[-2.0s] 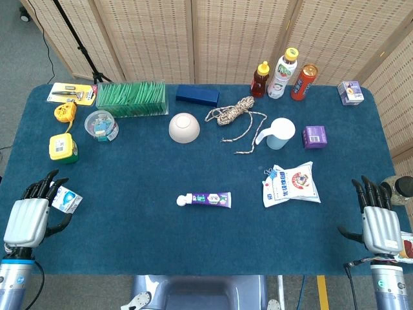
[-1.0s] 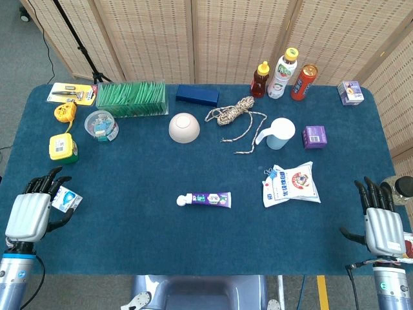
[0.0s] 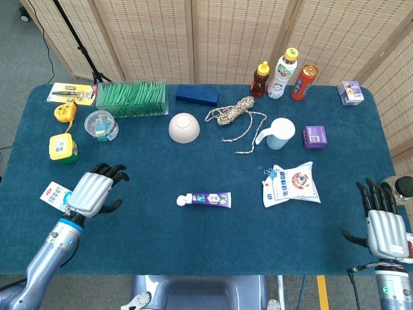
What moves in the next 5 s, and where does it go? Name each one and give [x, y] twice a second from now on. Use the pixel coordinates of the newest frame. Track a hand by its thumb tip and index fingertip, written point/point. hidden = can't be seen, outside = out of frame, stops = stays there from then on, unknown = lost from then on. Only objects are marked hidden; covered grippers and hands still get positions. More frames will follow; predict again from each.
purple toothpaste tube: [206, 200] [206, 200] [206, 200] [206, 200] [205, 200] [189, 191] [145, 173] [141, 178] [150, 184] stops
left robot hand: [121, 201]/[128, 180] [152, 205]/[162, 184] [176, 206]/[186, 186] [191, 206]/[198, 191] [193, 206]/[198, 193] [177, 196]/[181, 184] [137, 182]/[141, 167] [146, 189]/[152, 175] [152, 194]/[163, 169] [148, 198]/[162, 177] [156, 199]/[168, 182]
right robot hand: [342, 231]/[357, 183] [344, 232]/[359, 183] [348, 232]/[364, 185] [355, 235]/[375, 188] [357, 236]/[377, 189] [355, 236]/[374, 189] [351, 235]/[369, 187] [353, 235]/[371, 188] [354, 236]/[372, 188] [354, 236]/[372, 188] [357, 237]/[376, 190]

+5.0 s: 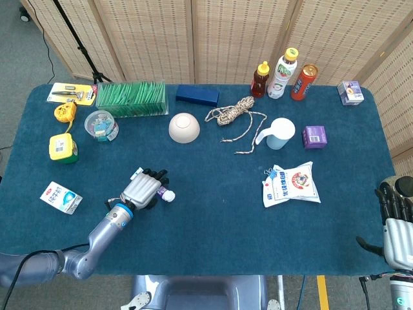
purple toothpaste tube: [152, 185] [155, 183] [154, 185] [151, 189] [150, 191] [152, 192] [153, 191] [158, 185] [170, 182] [188, 179] [200, 177]
left robot hand: [156, 199]/[168, 182] [167, 195]/[178, 178] [161, 195]/[167, 183] [160, 197]/[166, 186] [161, 198]/[165, 187] [162, 198]/[165, 188] [164, 196]/[168, 186] [168, 191]/[172, 180] [178, 188]/[184, 177] [195, 187]/[203, 177] [208, 186]/[215, 176]
right robot hand: [357, 237]/[376, 190] [359, 238]/[378, 191] [356, 238]/[376, 191] [357, 238]/[378, 191] [357, 238]/[377, 190] [357, 237]/[377, 190] [356, 236]/[375, 189] [353, 235]/[372, 188] [336, 228]/[344, 188] [300, 220]/[299, 182] [268, 221]/[261, 183]

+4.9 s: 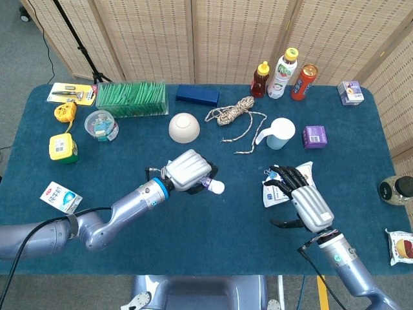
purple toothpaste tube: [197, 177] [209, 178] [213, 176] [216, 176] [217, 176] [218, 176] [219, 176] [217, 175] [214, 174] [213, 173] [206, 168]
left robot hand: [205, 186]/[212, 176] [217, 186]/[224, 176] [221, 184]/[228, 174] [223, 184]/[231, 174] [224, 184]/[231, 174] [225, 184]/[233, 175] [227, 184]/[234, 174] [224, 183]/[231, 174] [223, 182]/[230, 172] [220, 181]/[228, 171] [215, 177]/[221, 167]
right robot hand: [271, 222]/[264, 183] [258, 220]/[251, 181] [252, 224]/[243, 184] [249, 225]/[241, 188] [250, 225]/[242, 188] [248, 224]/[239, 186] [247, 224]/[237, 187] [248, 224]/[239, 186] [246, 223]/[238, 188] [254, 219]/[250, 177] [262, 210]/[271, 161]

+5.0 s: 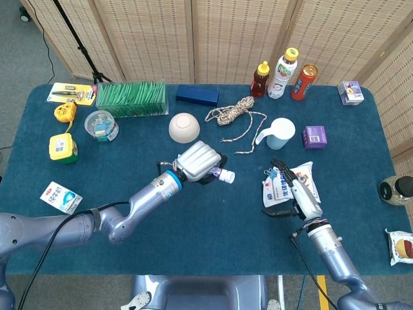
purple toothpaste tube: [206, 168] [210, 169] [214, 171] [214, 171] [221, 175] [225, 176] [228, 175] [231, 176] stops
left robot hand: [215, 177]/[221, 167] [220, 177]/[226, 168] [223, 180]/[230, 169] [223, 179]/[229, 169] [230, 184]/[237, 173] [235, 184]/[242, 173] [238, 183]/[245, 172] [241, 183]/[247, 172] [242, 183]/[249, 171] stops
right robot hand: [262, 210]/[271, 161] [282, 185]/[285, 157] [287, 176]/[284, 152] [270, 172]/[270, 147] [258, 164]/[261, 140] [253, 160]/[257, 136] [255, 159]/[255, 136] [261, 158]/[255, 136] [270, 156]/[256, 137] [277, 154]/[255, 138] [278, 154]/[255, 138]

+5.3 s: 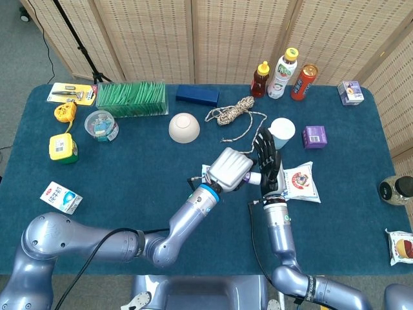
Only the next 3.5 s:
purple toothpaste tube: [232, 175] [226, 175] [210, 181] [203, 192] [208, 196] stops
left robot hand: [244, 182]/[251, 170] [239, 182]/[245, 170] [221, 189]/[229, 178] [209, 197]/[219, 185] [199, 196]/[219, 167] [168, 178]/[179, 160] [108, 183]/[114, 172] [68, 200]/[73, 187]
right robot hand: [278, 154]/[255, 138] [276, 154]/[260, 137] [285, 155]/[275, 136] [287, 159]/[286, 137] [294, 161]/[299, 136] [286, 183]/[305, 138] [313, 196]/[322, 155] [335, 211]/[340, 171]

